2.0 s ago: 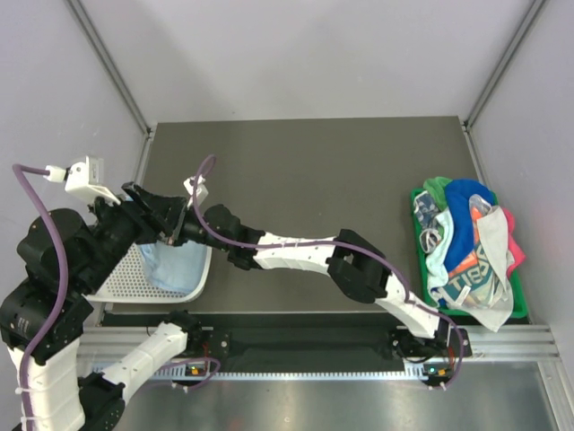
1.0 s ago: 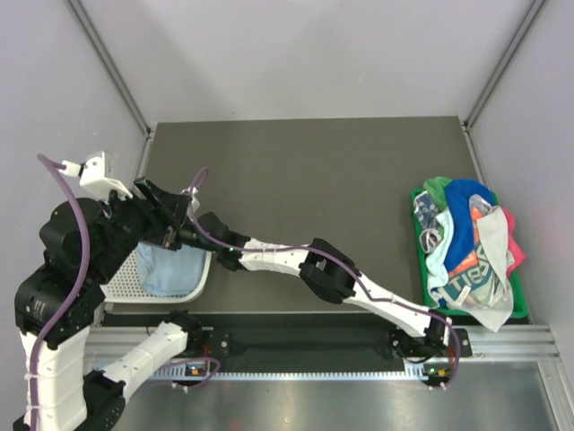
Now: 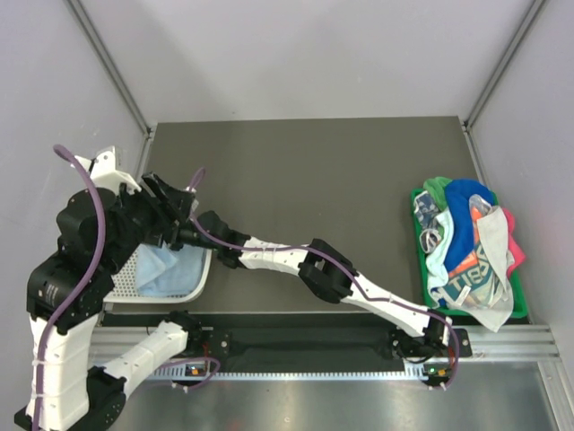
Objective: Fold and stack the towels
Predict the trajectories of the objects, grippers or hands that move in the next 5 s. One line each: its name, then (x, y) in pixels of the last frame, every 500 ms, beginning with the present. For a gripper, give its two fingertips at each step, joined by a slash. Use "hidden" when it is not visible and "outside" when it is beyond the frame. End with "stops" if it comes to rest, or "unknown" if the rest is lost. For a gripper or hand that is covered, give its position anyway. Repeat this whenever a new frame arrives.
robot's left gripper: (173, 199)/(193, 193) (158, 193)/(174, 183) (117, 184)/(131, 171) (111, 218)/(121, 206) (119, 236)/(131, 221) (127, 242)/(140, 229) (133, 242)/(152, 224) (137, 250)/(160, 230) (143, 245)/(152, 238) (140, 244)/(141, 243) (130, 244)/(131, 243)
robot's right gripper: (133, 240)/(146, 242) (134, 241)/(147, 244) (141, 246)/(152, 249) (140, 244)/(148, 247) (141, 245)/(147, 248) (142, 247)/(147, 249) (142, 247)/(148, 249) (142, 248)/(148, 250) (142, 250)/(148, 251) (149, 256)/(155, 257) (162, 254)/(170, 254)

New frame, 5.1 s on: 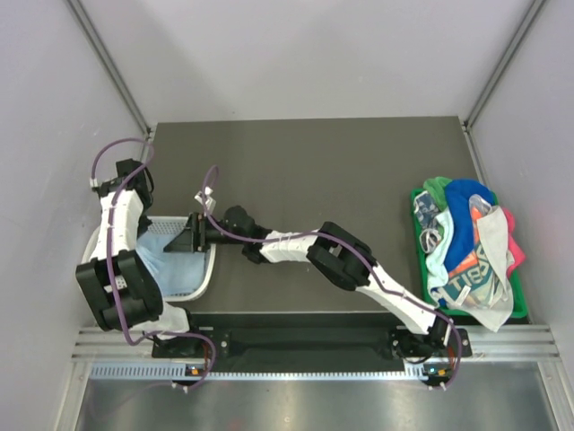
light blue towel: (165, 264) (163, 264) (162, 264) (161, 264) (160, 264) (155, 264) (150, 265) stops
robot's left gripper: (128, 244)/(129, 243) (123, 246)/(125, 245) (113, 243)/(124, 239) (111, 245)/(124, 241) (103, 251)/(115, 247) (103, 266)/(115, 263) (99, 272)/(112, 266) (92, 283)/(106, 276) (101, 281)/(117, 269) (128, 232)/(146, 216) (228, 204)/(252, 201)
robot's right gripper: (164, 250)/(172, 249) (167, 246)/(174, 244) (175, 240)/(182, 238) (182, 237)/(188, 234) (183, 238)/(190, 235) (187, 235)/(194, 232) (188, 235)/(195, 232) (191, 238)/(198, 235) (192, 238)/(199, 235) (202, 224)/(213, 220) (312, 172)/(334, 174)

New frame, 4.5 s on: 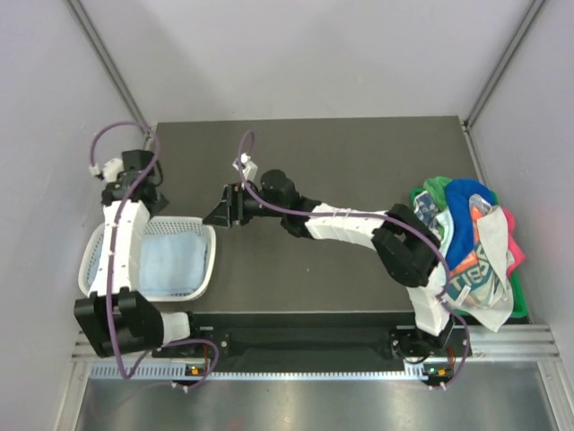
light grey towel: (493, 270) (493, 270) (493, 270) (493, 270) (493, 270) (493, 270) (496, 263) (504, 236) (514, 199) (464, 159) (376, 116)
towel with orange and teal lettering: (474, 266) (474, 266) (474, 266) (474, 266) (474, 266) (474, 266) (473, 265) (471, 257) (463, 261) (459, 267) (459, 267)
robot's left gripper: (133, 228)/(152, 212) (235, 205)/(259, 203) (274, 229)/(296, 236) (277, 234)/(298, 243) (278, 239)/(298, 247) (280, 240)/(299, 249) (281, 243)/(301, 251) (280, 242)/(300, 251) (278, 239)/(298, 248) (273, 233)/(295, 241) (238, 188)/(264, 186)
robot's right gripper: (204, 221)/(215, 217) (323, 172)/(346, 175) (444, 199)/(470, 220) (484, 216)/(507, 240) (492, 228)/(493, 229) (491, 218)/(499, 227) (491, 226)/(492, 227) (540, 168)/(540, 168) outside (517, 77)/(517, 77) (409, 30)/(409, 30)

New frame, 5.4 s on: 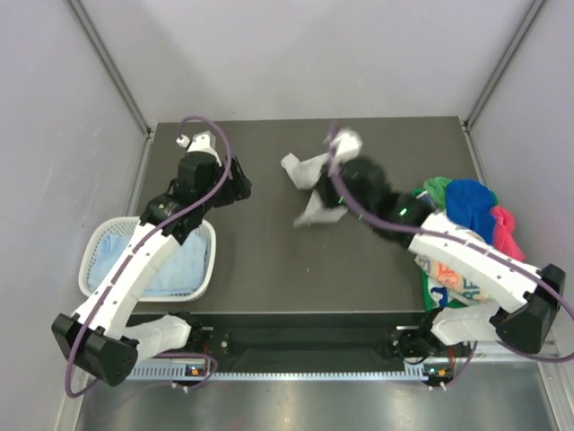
light grey towel: (316, 187) (309, 217) (307, 229) (307, 229) (307, 229) (308, 228) (312, 226) (306, 225) (311, 216) (315, 209) (311, 212)
robot's left gripper: (225, 191)/(250, 184) (247, 217)/(268, 210) (256, 191)/(275, 184) (254, 188)/(270, 182) (261, 184)/(269, 181) (268, 181)/(268, 181) (277, 165)/(277, 165) (256, 175)/(256, 175) (251, 165)/(251, 165) (266, 135)/(266, 135) (272, 135)/(272, 135)
robot's right gripper: (314, 185)/(314, 185) (293, 282)/(304, 272) (329, 176)/(346, 173) (323, 171)/(338, 169) (324, 175)/(335, 173) (329, 174)/(329, 174) (350, 155)/(350, 155) (360, 172)/(360, 172) (367, 153)/(367, 153) (364, 135)/(364, 135) (343, 143)/(343, 143)

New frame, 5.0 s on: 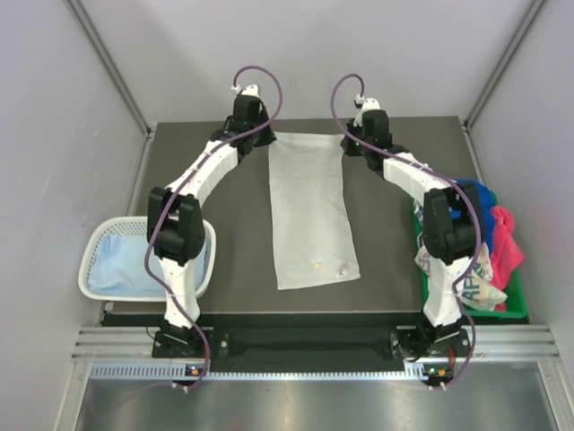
light grey towel: (311, 212) (312, 224) (315, 239) (315, 242) stops
robot's left gripper: (272, 135)/(272, 135) (274, 180)/(274, 180) (277, 218)/(277, 218) (278, 231)/(278, 231) (279, 243)/(279, 243) (277, 257)/(277, 257) (272, 258)/(281, 257) (280, 258)/(282, 258) (286, 253)/(289, 253) (304, 261)/(307, 261) (320, 276)/(322, 276)
robot's right gripper: (343, 143)/(343, 143) (349, 175)/(349, 175) (351, 218)/(351, 218) (356, 232)/(356, 232) (357, 243)/(357, 243) (355, 255)/(355, 255) (352, 256)/(363, 256) (353, 253)/(365, 253) (351, 227)/(360, 229) (345, 218)/(354, 219) (351, 214)/(351, 214)

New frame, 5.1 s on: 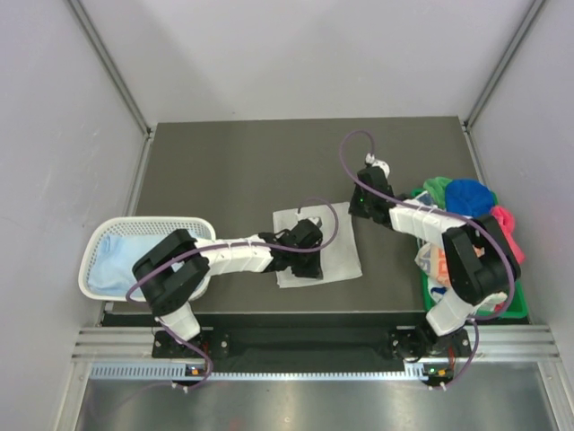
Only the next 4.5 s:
robot's left gripper: (320, 277)/(322, 277) (324, 271)/(326, 272) (296, 214)/(296, 214) (287, 213)/(287, 213) (282, 215)/(282, 215) (277, 211)/(277, 211) (269, 206)/(271, 206) (265, 202)/(274, 201) (267, 214)/(280, 212) (271, 211)/(280, 210)
robot's right gripper: (351, 207)/(351, 207) (356, 209)/(363, 210) (334, 197)/(334, 197) (308, 205)/(308, 205) (314, 206)/(314, 206) (330, 202)/(330, 202) (343, 201)/(343, 201) (350, 190)/(352, 191) (352, 196)/(359, 198) (349, 203)/(356, 204)

